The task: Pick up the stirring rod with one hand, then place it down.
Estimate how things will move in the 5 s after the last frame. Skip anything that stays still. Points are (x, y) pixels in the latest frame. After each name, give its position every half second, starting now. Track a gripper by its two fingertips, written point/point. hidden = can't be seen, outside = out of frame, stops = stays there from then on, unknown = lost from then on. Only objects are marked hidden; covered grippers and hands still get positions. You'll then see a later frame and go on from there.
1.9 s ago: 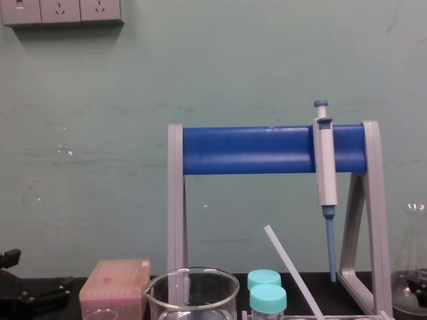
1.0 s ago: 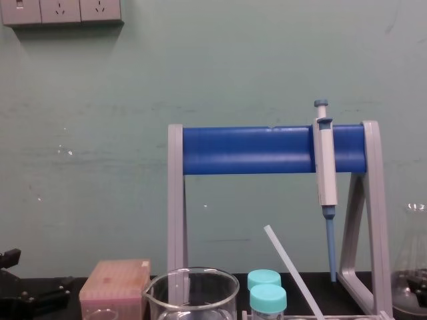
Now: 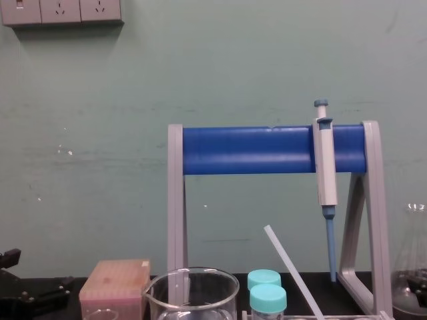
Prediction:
white plastic stirring rod: (315, 308) (315, 308) (315, 308) (315, 308) (315, 308) (315, 308) (315, 308) (315, 306) (315, 294) (322, 270) (337, 230)
right black gripper: (410, 283)/(426, 273) (369, 250)/(399, 236) (320, 239)/(356, 221) (272, 254)/(305, 234) (258, 262)/(292, 241) (250, 267)/(283, 244) (253, 264)/(280, 246) (262, 256)/(276, 246) (270, 240)/(282, 234) (285, 211)/(296, 206) (308, 166)/(320, 163)

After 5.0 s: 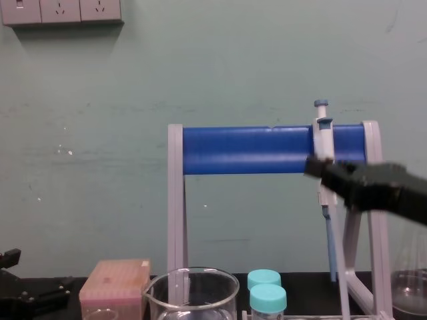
white plastic stirring rod: (337, 230) (373, 164) (380, 164) (385, 165) (380, 168) (377, 172) (360, 180) (346, 206) (333, 237) (324, 272) (322, 295)
right black gripper: (308, 166)/(320, 163) (348, 100)/(360, 97) (355, 101)/(367, 98) (360, 102)/(372, 99) (355, 103)/(367, 100) (353, 107)/(365, 104) (336, 113)/(349, 111) (320, 140)/(333, 137) (305, 173)/(317, 169) (292, 209)/(304, 205) (288, 234)/(300, 230)

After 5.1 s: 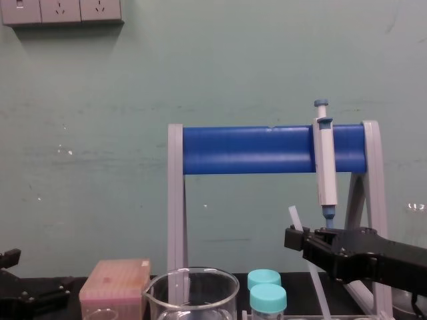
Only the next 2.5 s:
white plastic stirring rod: (322, 299) (322, 301) (318, 305) (314, 309) stops
right black gripper: (288, 238)/(300, 234) (287, 239)/(299, 235) (283, 238)/(306, 226) (279, 237)/(312, 217) (376, 241)/(425, 226) (386, 259)/(426, 250)

